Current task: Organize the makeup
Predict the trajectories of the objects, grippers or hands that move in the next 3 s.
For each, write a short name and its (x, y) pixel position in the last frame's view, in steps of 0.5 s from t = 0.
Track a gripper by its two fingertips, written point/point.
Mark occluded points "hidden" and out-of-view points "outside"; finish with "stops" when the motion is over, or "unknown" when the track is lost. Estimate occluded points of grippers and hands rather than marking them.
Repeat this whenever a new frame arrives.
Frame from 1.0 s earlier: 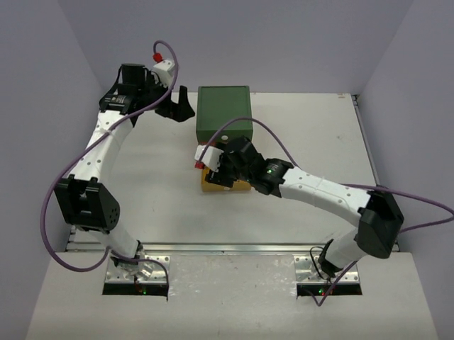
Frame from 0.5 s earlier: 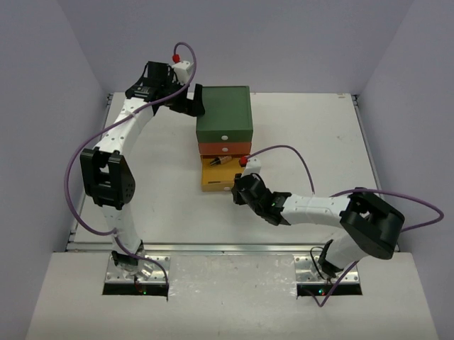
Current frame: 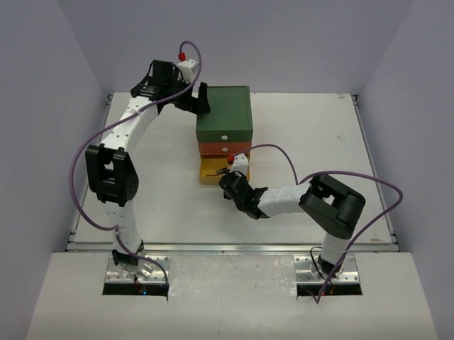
yellow drawer: (224, 166) (225, 148) stops
robot's left gripper: (192, 101)/(210, 110) (195, 99)/(212, 109) (197, 99)/(214, 109) (199, 98)/(215, 108) (202, 97)/(217, 105) (176, 76)/(197, 85) (117, 146)/(141, 147)
robot's right gripper: (227, 183)/(227, 183) (228, 161)/(228, 161) (230, 157)/(230, 157) (252, 171)/(253, 171) (305, 193)/(309, 194) (300, 166)/(323, 175) (300, 167)/(323, 177)

